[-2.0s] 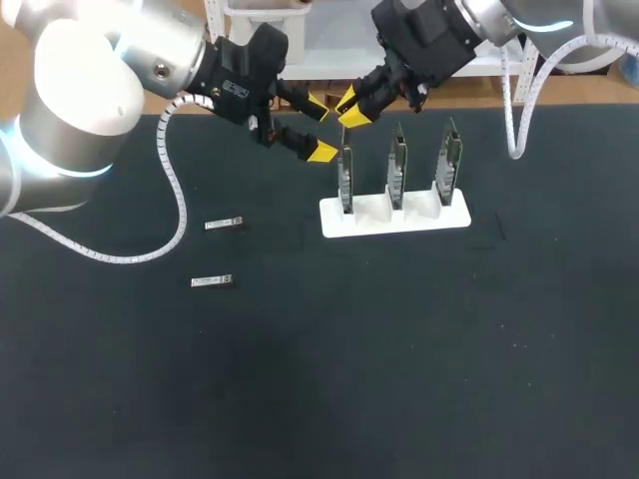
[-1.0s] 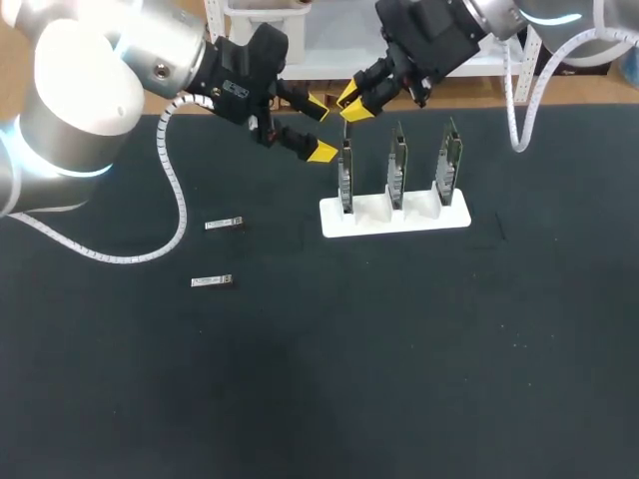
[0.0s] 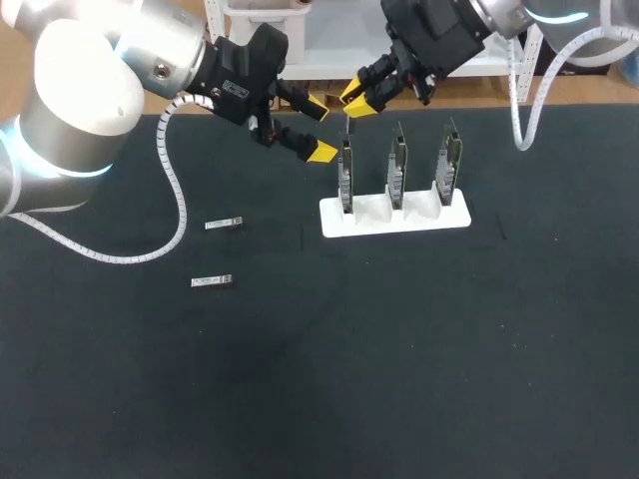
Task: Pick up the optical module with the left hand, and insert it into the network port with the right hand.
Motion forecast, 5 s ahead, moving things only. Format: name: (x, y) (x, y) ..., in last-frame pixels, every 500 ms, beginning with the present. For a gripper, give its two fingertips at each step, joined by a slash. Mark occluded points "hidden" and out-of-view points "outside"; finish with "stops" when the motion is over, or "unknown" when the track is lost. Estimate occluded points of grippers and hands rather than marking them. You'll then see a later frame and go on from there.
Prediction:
silver optical module: (351, 118) (350, 121) (349, 125) (348, 129) (348, 130) (348, 132) (348, 135) (348, 142) stops
robot's right gripper: (348, 110)/(346, 102) (343, 116)/(341, 109) (343, 120)/(341, 113) (344, 121)/(342, 114) (343, 122)/(341, 115) (340, 124)/(339, 118) (345, 128)/(343, 122) (344, 132)/(342, 126) (356, 127)/(352, 94) (381, 120)/(378, 100) (369, 115)/(369, 115)

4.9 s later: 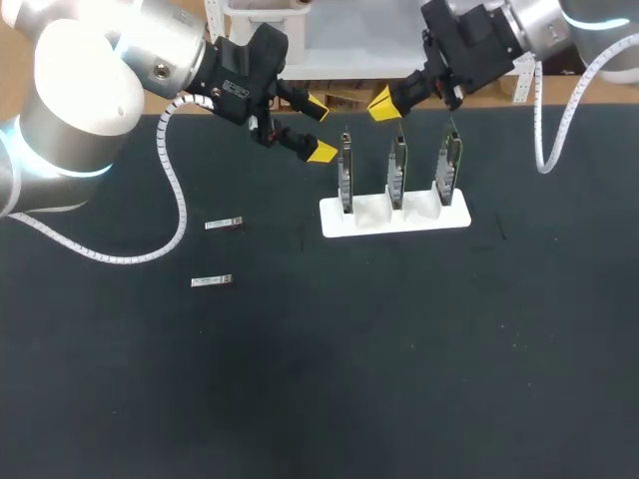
robot's right gripper: (373, 113)/(373, 112) (352, 123)/(352, 122) (342, 123)/(342, 123) (339, 128)/(339, 127) (339, 127)/(338, 126) (341, 125)/(341, 125) (340, 123)/(340, 123) (342, 128)/(342, 127) (341, 131)/(341, 131) (341, 132)/(341, 132) (342, 111)/(342, 111)

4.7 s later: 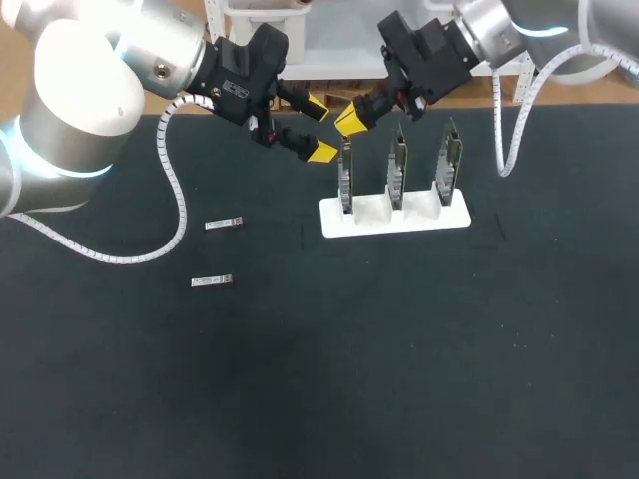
robot's left gripper: (324, 116)/(331, 153) (324, 116)/(331, 153) (324, 116)/(331, 153) (324, 116)/(331, 153) (324, 116)/(331, 153) (324, 116)/(331, 153) (324, 116)/(331, 153) (289, 135)/(304, 177) (224, 174)/(242, 219) (199, 189)/(208, 228) (213, 196)/(222, 230)
robot's right gripper: (340, 127)/(340, 127) (354, 104)/(354, 104) (419, 105)/(419, 105) (423, 105)/(423, 105) (421, 112)/(421, 111) (425, 118)/(421, 109) (430, 132)/(417, 99) stops

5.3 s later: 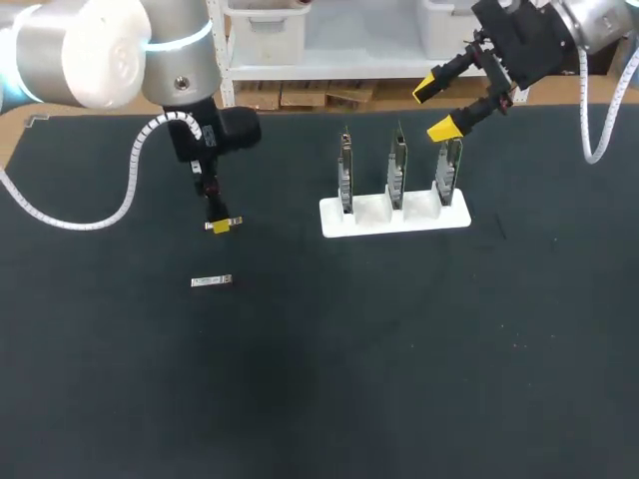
robot's left gripper: (212, 195)/(221, 228) (212, 190)/(221, 224) (198, 203)/(207, 241) (193, 203)/(200, 245) (196, 205)/(205, 245) (197, 208)/(207, 246) (198, 211)/(208, 250) (200, 208)/(209, 246) (208, 210)/(216, 247) stops

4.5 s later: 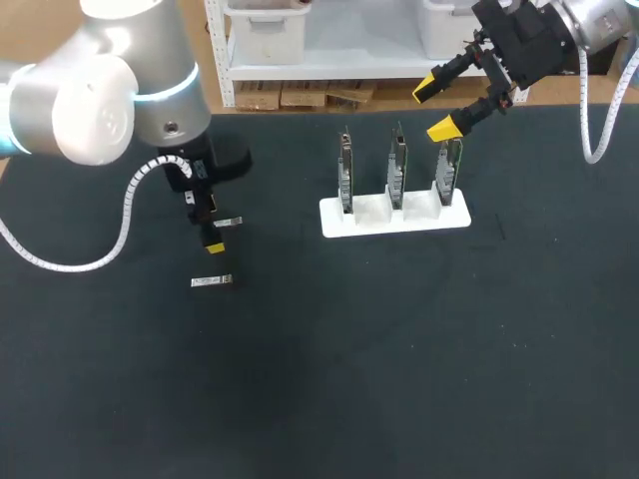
silver optical module: (224, 224) (223, 223) (222, 222) (221, 222) (206, 206) (197, 187) (204, 163) (220, 136) (243, 117) (279, 94) (296, 88)
robot's left gripper: (210, 212)/(217, 249) (210, 213)/(217, 250) (213, 221)/(216, 239) (208, 227)/(210, 232) (195, 206)/(197, 211) (184, 202)/(185, 207) (198, 163)/(198, 169) (203, 153)/(202, 159) (247, 117)/(246, 125) (284, 92)/(282, 99) (284, 94)/(282, 101)

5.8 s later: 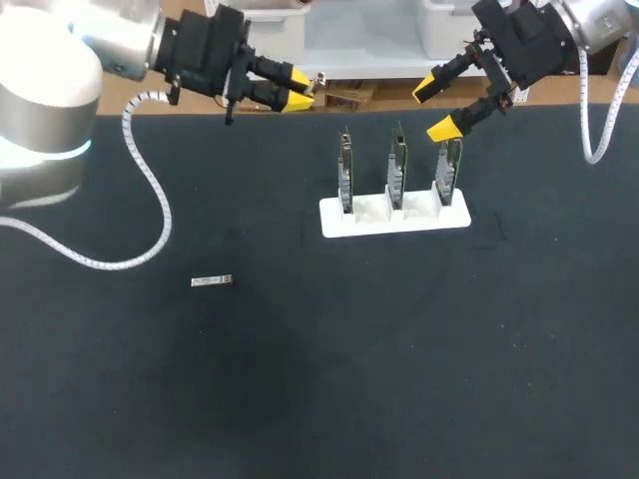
silver optical module: (313, 86) (328, 86) (342, 86) (358, 88) (368, 91) (379, 86) (390, 81) (394, 85) (394, 82) (382, 83) (382, 81)
robot's left gripper: (312, 92)/(311, 100) (327, 87)/(325, 95) (344, 88)/(343, 95) (359, 94)/(358, 102) (367, 95)/(367, 103) (380, 93)/(380, 101) (391, 91)/(391, 98) (395, 95)/(394, 103) (397, 89)/(396, 97) (381, 95)/(381, 102) (378, 92)/(380, 99)

